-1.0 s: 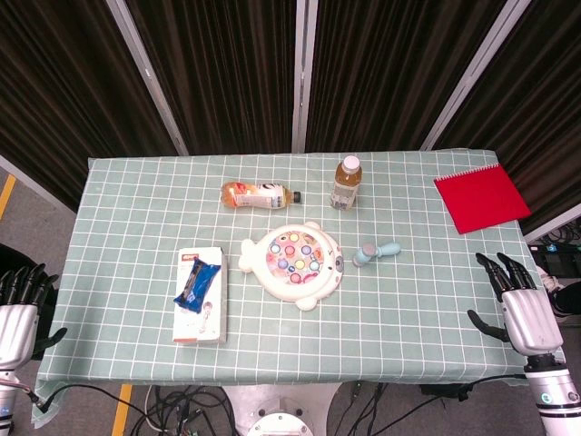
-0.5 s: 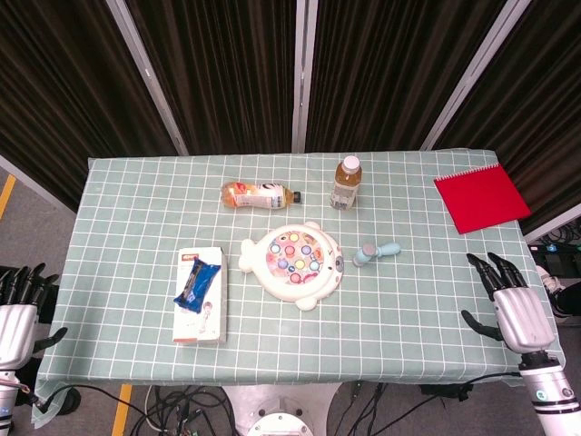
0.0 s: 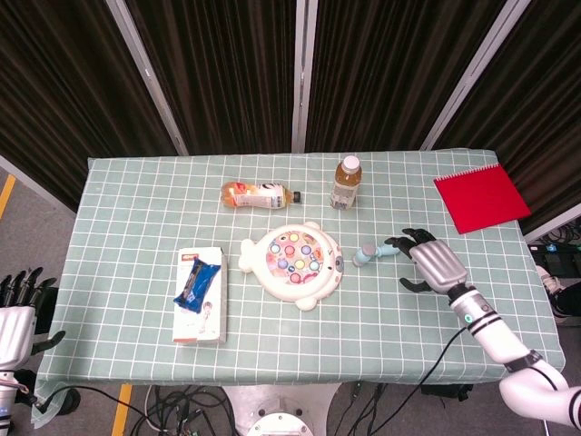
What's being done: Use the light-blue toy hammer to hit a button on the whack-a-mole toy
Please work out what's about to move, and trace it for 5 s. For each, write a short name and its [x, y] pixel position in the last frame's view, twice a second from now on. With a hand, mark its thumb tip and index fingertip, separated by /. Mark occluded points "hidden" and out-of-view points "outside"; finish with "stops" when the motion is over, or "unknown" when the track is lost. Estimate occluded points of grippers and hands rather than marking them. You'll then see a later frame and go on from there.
light-blue toy hammer: [376, 253] [376, 253] [376, 253] [376, 252] [377, 250] [366, 249] [341, 253] [326, 252] [315, 257] [323, 242] [327, 238]
right robot hand: [400, 280]/[385, 242] [381, 263]/[370, 238] [371, 259]/[364, 243] [371, 257]/[365, 242] [371, 255]/[368, 241] [362, 253]/[356, 238] [340, 257]/[331, 242] [326, 255]/[317, 240] [313, 262]/[302, 246] [321, 246]/[312, 231] [324, 243]/[316, 227]

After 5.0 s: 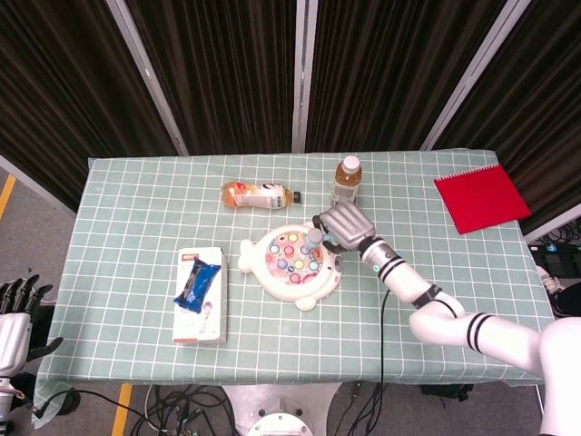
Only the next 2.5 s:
light-blue toy hammer: [327, 238] [364, 248] [379, 255] stops
right robot hand: [324, 243]/[316, 227] [360, 253]/[354, 237] [375, 262]/[369, 247] [377, 267]/[368, 247] [401, 272]/[393, 240] [435, 277]/[433, 233]

